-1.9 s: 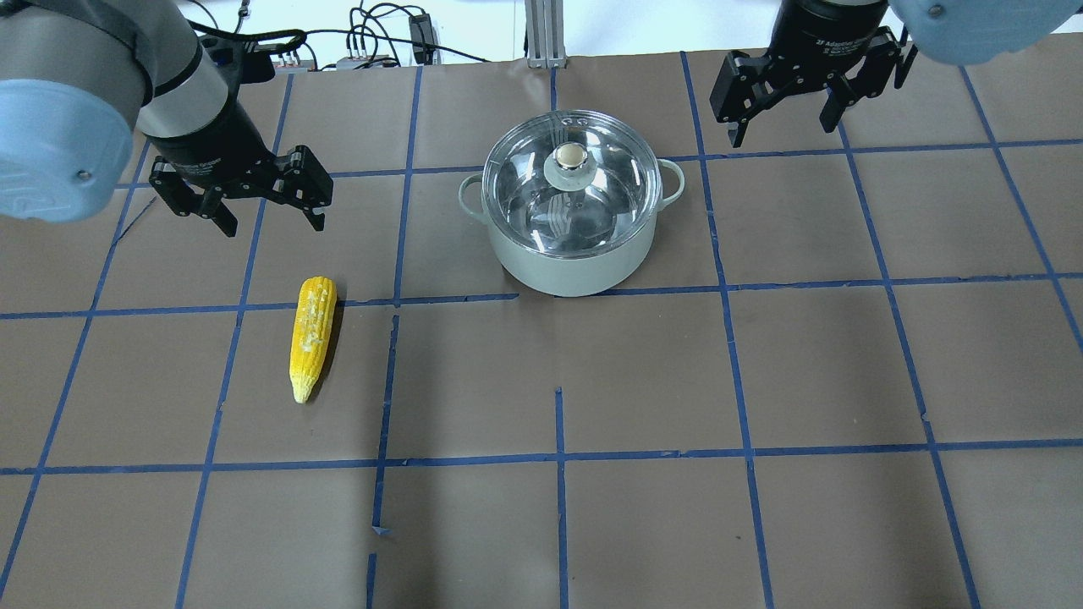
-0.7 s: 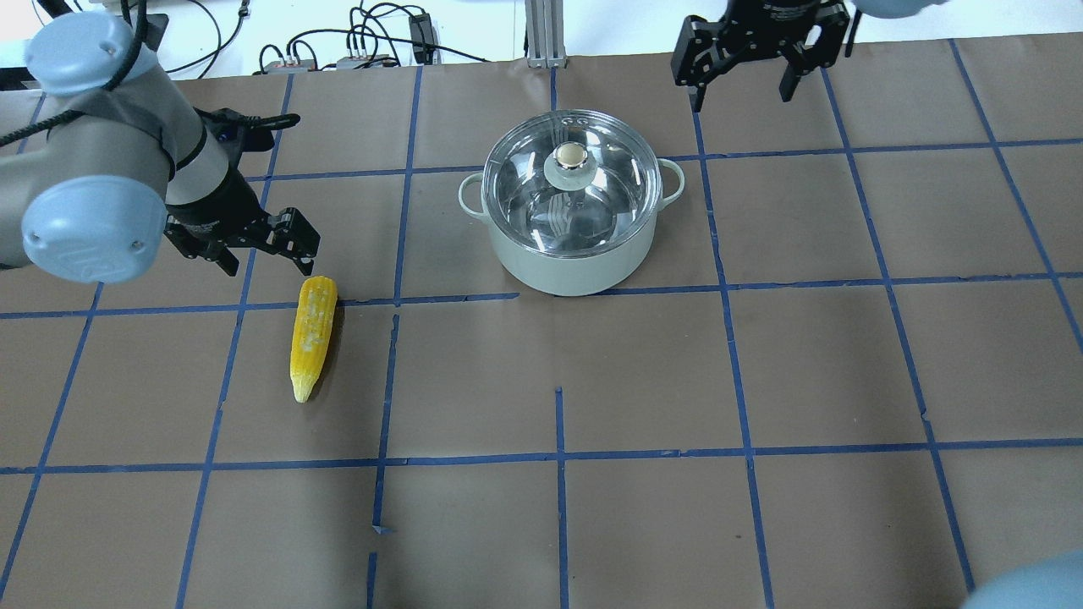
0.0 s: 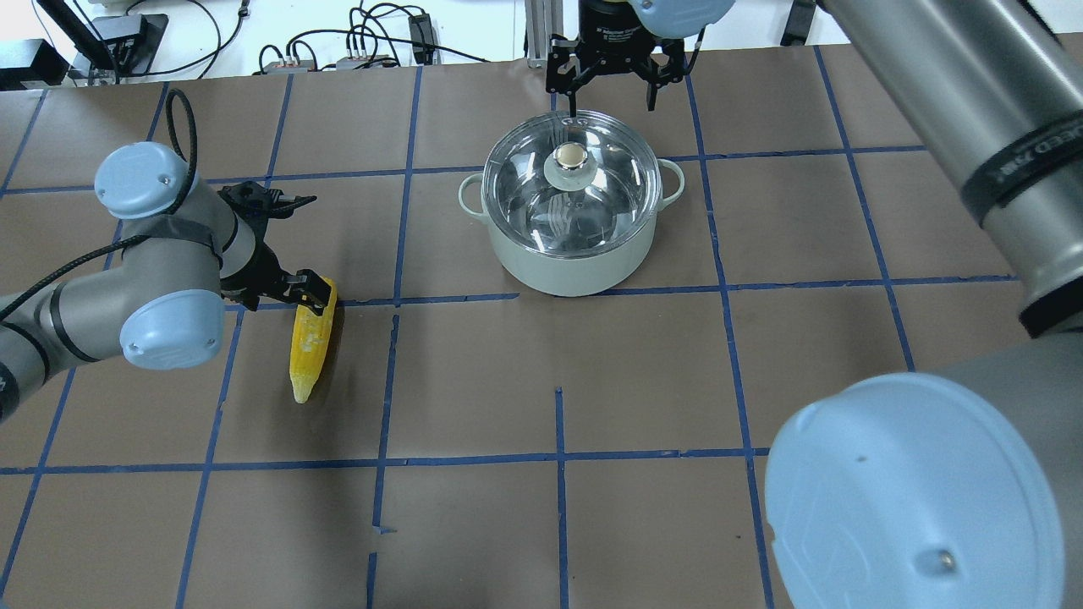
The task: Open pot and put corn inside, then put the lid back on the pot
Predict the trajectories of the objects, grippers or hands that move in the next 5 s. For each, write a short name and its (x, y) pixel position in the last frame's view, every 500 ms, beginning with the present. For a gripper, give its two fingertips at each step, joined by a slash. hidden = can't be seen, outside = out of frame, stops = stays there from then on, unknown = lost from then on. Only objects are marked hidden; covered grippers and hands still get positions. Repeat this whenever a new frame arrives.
yellow corn cob: (311, 337) (311, 337) (310, 336) (294, 325) (265, 313) (214, 300) (189, 293) (318, 258) (494, 187) (539, 187) (565, 191)
glass pot lid with knob: (570, 181) (570, 181) (570, 181) (572, 181) (585, 172) (614, 148) (636, 133) (797, 107) (819, 143) (841, 146) (852, 144)
robot's left gripper: (258, 305)/(318, 309) (272, 308)/(330, 312) (279, 307)/(333, 310) (293, 299)/(311, 300) (250, 262)/(260, 263) (184, 240)/(193, 241) (208, 250)/(216, 250) (307, 216)/(316, 216) (479, 151)/(487, 150) (556, 155)/(563, 154) (550, 155)/(563, 154)
robot's right gripper: (568, 114)/(638, 110) (546, 138)/(612, 135) (538, 150)/(600, 147) (549, 159)/(596, 156) (554, 159)/(588, 157) (563, 133)/(598, 132) (677, 91)/(712, 88) (778, 80)/(817, 74) (802, 119)/(842, 113) (834, 125)/(874, 120) (838, 125)/(878, 121)

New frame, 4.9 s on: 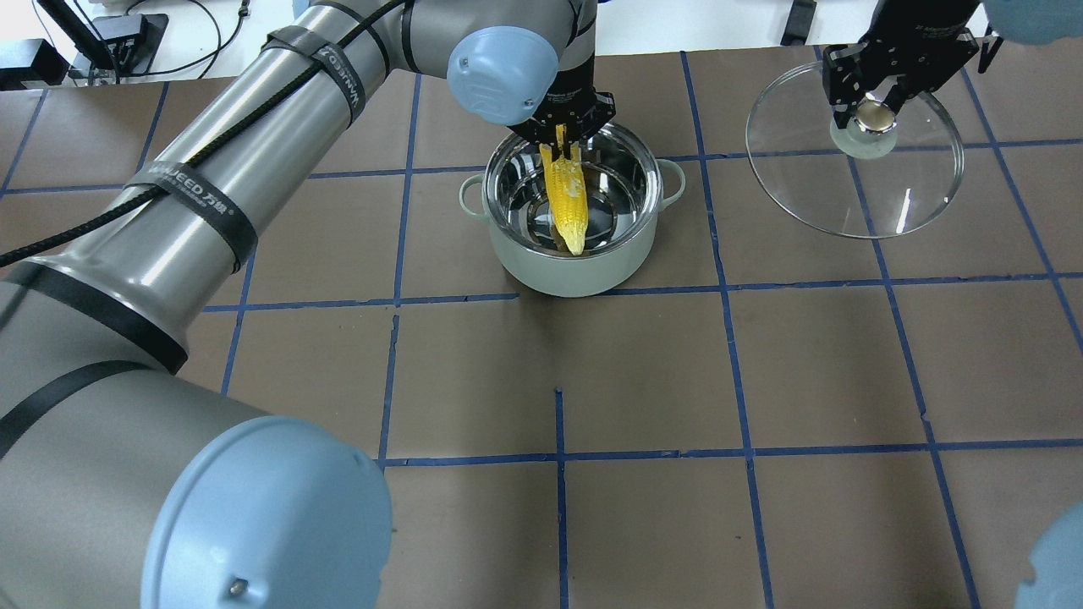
glass pot lid with knob: (856, 147) (843, 137) (829, 127) (781, 111) (673, 120) (596, 144) (566, 168) (560, 177) (565, 179) stops
robot's left gripper: (554, 156)/(562, 155) (525, 148)/(573, 143) (459, 129)/(524, 125) (345, 149)/(415, 151) (243, 216)/(323, 216) (230, 229)/(312, 226) stops
robot's right gripper: (838, 125)/(878, 121) (838, 125)/(879, 121) (831, 114)/(872, 111) (762, 85)/(802, 82) (649, 87)/(687, 87) (579, 113)/(614, 116) (543, 146)/(576, 148) (545, 151)/(578, 153) (549, 156)/(583, 157) stops

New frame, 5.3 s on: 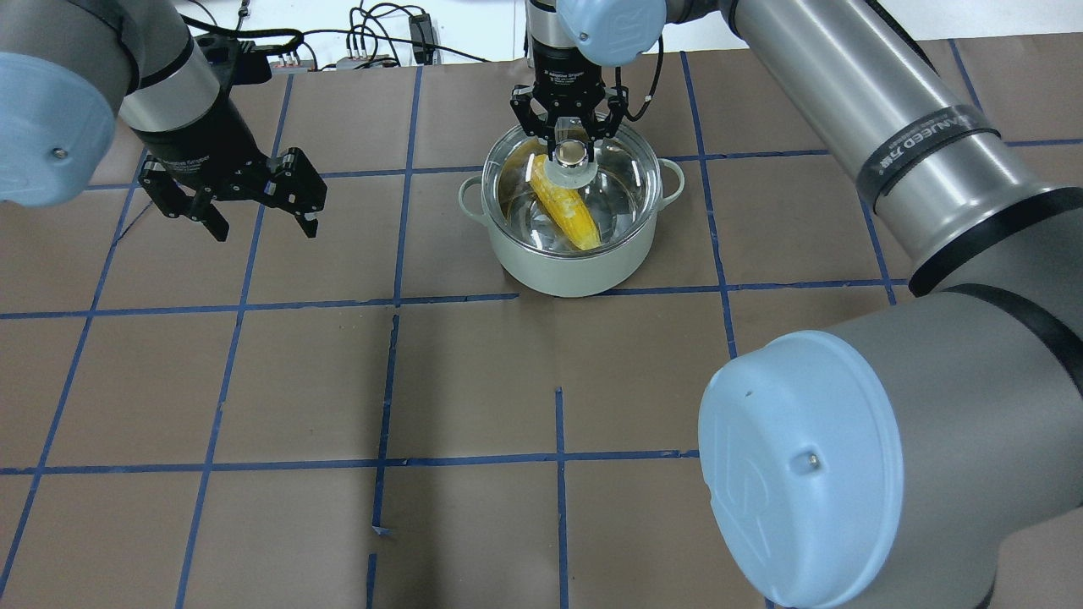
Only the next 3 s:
robot's right gripper: (554, 157)/(587, 158) (546, 151)/(595, 153) (600, 105)/(669, 98) (684, 95)/(761, 85) (708, 176)/(787, 167) (711, 162)/(789, 150) (707, 147)/(785, 134)

